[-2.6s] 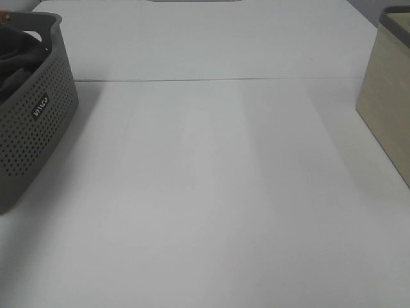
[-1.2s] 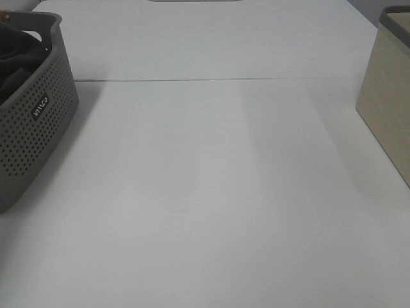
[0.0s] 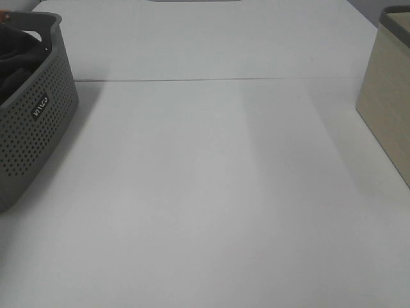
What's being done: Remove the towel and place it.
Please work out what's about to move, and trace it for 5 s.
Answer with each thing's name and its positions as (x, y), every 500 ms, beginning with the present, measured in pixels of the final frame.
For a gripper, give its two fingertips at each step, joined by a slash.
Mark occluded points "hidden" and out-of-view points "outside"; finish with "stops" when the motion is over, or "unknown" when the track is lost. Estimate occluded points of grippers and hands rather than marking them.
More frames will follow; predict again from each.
dark gray towel: (16, 61) (16, 59) (15, 56) (28, 42) (110, 74) (137, 71) (163, 67) (168, 65) (172, 63) (181, 76) (191, 81)
right gripper: outside outside outside outside outside outside (255, 103)/(297, 80) (240, 107)/(273, 90) (225, 112)/(250, 101) (238, 141)/(243, 142) (286, 135)/(292, 138)

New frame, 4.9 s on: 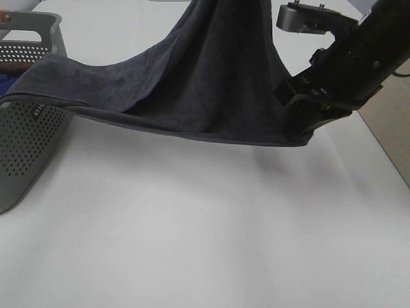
dark gray towel: (192, 83) (180, 68) (239, 78) (232, 64) (219, 56) (222, 54) (225, 53) (207, 48) (206, 46) (229, 45) (220, 48)

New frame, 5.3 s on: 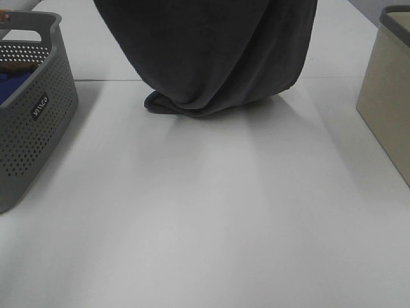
dark gray towel: (215, 50) (195, 78) (208, 141) (212, 188) (225, 221) stops
left gripper: outside outside (63, 159)/(70, 151) (59, 240)/(68, 232) outside outside outside outside outside outside outside

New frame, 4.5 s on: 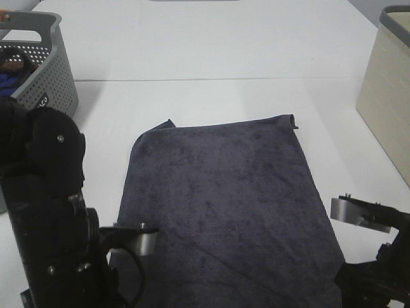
dark gray towel: (224, 221) (224, 221) (224, 221) (224, 221) (224, 221) (224, 221) (224, 221) (224, 221) (224, 221) (221, 220) (215, 212)
left gripper: outside outside (86, 122)/(122, 126) (98, 115)/(129, 117) (110, 121)/(139, 119) (107, 122)/(145, 116) (122, 133)/(158, 124) (147, 131)/(176, 119) (173, 132)/(178, 132) (169, 128)/(174, 128) (167, 108)/(171, 107)
right gripper: outside outside (323, 104)/(362, 111) (295, 92)/(328, 98) (286, 107)/(316, 110) (284, 107)/(316, 113) (276, 122)/(307, 130) (266, 121)/(293, 130) (271, 130)/(275, 128) (269, 121)/(273, 120) (267, 102)/(271, 102)

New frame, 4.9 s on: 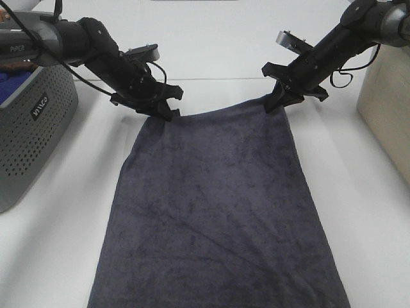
dark gray towel: (217, 216) (210, 201) (204, 193) (204, 195) (204, 198) (204, 202) (204, 203) (204, 203) (204, 203) (201, 201) (201, 201)
left gripper: (167, 120)/(171, 119) (166, 78)/(171, 76) (160, 59)/(165, 56) (157, 68)/(162, 66) (158, 78)/(162, 76) (156, 68)/(162, 61) (154, 80)/(161, 73) (153, 98)/(161, 92) (155, 98)/(160, 94) (155, 84)/(160, 80) (147, 78)/(160, 72)
right gripper: (266, 112)/(270, 111) (269, 77)/(273, 76) (266, 58)/(270, 58) (265, 66)/(269, 67) (263, 74)/(267, 75) (260, 67)/(267, 67) (257, 70)/(269, 71) (253, 76)/(272, 77) (254, 78)/(269, 78) (256, 80)/(263, 79) (258, 83)/(264, 81)

